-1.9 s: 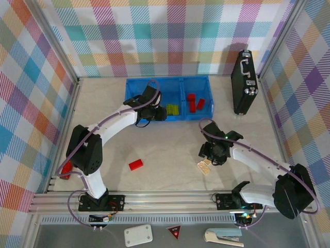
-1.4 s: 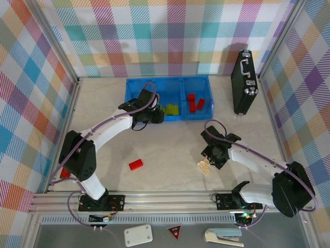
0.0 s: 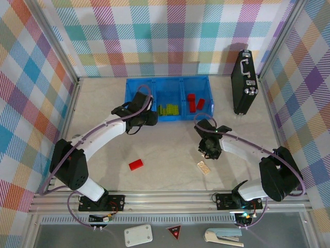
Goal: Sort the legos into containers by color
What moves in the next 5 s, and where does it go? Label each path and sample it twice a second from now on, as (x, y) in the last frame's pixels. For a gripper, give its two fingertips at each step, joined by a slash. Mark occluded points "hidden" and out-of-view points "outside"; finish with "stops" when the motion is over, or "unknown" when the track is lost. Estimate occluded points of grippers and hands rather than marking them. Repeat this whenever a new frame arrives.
small tan lego brick: (203, 154) (191, 141) (164, 129) (142, 120) hidden hidden hidden hidden (135, 114) stops
robot's left gripper: (146, 117)/(154, 118) (125, 117)/(133, 117) (113, 121)/(121, 120) (106, 119)/(116, 118) stops
robot's right gripper: (204, 151)/(210, 154) (191, 138)/(197, 139) (163, 127)/(168, 127) (142, 118)/(147, 118) (133, 112)/(138, 111) (132, 110)/(137, 110) (131, 110)/(138, 109) (128, 116)/(135, 113) (133, 142)/(136, 136) (140, 158)/(137, 148) (139, 167)/(135, 155)

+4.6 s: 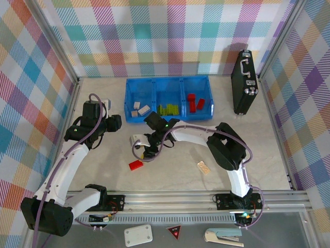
red lego brick: (136, 165) (136, 165) (136, 164) (137, 163) (144, 158) (153, 149) (171, 124) (186, 102) (191, 91) hidden hidden
robot's right gripper: (140, 160)/(137, 150) (140, 168)/(135, 157) (140, 168)/(137, 160) (140, 166)/(138, 160) (147, 162)/(145, 157) (156, 148)/(157, 144) (177, 120)/(179, 118) (187, 107)/(190, 106) (192, 93)/(196, 93) (197, 91)/(201, 91) (198, 94)/(202, 93)

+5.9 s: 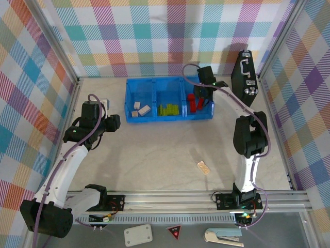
long tan lego brick: (204, 167) (204, 167) (204, 167) (204, 167) (204, 167) (203, 167) (192, 157) (167, 135) (148, 116) (138, 104) (142, 104)
robot's left gripper: (104, 119)/(115, 119) (105, 119)/(117, 119) (118, 118)/(128, 119) (129, 119)/(137, 121) (130, 119)/(138, 121) (130, 119)/(138, 121) (127, 119)/(136, 120) (121, 118)/(131, 119) stops
robot's right gripper: (197, 92)/(204, 92) (190, 120)/(198, 119) (191, 147)/(200, 145) (193, 165)/(203, 161) (197, 169)/(205, 165) (200, 169)/(205, 167) (190, 158)/(194, 157) (163, 133)/(167, 132) (144, 113)/(148, 112) (138, 99)/(141, 98) (136, 97)/(142, 95)

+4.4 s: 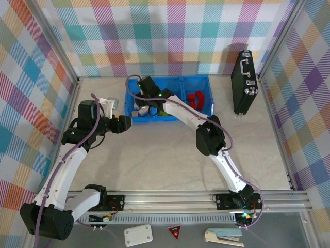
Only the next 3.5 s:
long tan lego brick: (138, 104) (142, 104) (145, 104) stops
robot's left gripper: (119, 117)/(130, 119) (119, 118)/(130, 119) (112, 117)/(127, 118) (104, 120)/(123, 119) (100, 128)/(119, 123) (98, 128)/(117, 125) (106, 124)/(123, 123) (107, 121)/(124, 121)
robot's right gripper: (138, 100)/(141, 99) (136, 97)/(141, 95) (136, 97)/(146, 93) (145, 101)/(163, 96) (194, 114)/(213, 112) (222, 128)/(240, 129) (217, 123)/(234, 123) (218, 119)/(235, 119)

